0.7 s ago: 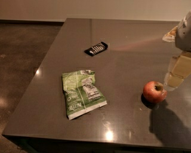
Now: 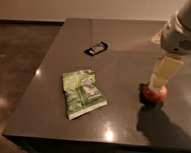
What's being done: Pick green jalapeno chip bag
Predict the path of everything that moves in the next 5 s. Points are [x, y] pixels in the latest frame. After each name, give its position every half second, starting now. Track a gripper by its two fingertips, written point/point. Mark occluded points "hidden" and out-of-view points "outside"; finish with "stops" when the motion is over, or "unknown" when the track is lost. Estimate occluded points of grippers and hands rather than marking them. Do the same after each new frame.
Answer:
green jalapeno chip bag: [82, 94] [82, 94] [82, 94] [82, 94] [82, 94] [82, 94] [82, 94] [81, 93] [81, 88] [81, 81] [80, 73]
robot gripper with beige fingers: [154, 90]/[152, 77] [128, 94]/[127, 80] [105, 97]/[106, 83] [87, 101]/[90, 85] [81, 102]/[84, 86] [78, 105]/[83, 88] [78, 108]/[83, 90] [80, 106]/[83, 92] [82, 100]/[84, 92] [84, 92]/[85, 89] [85, 85]/[86, 82]

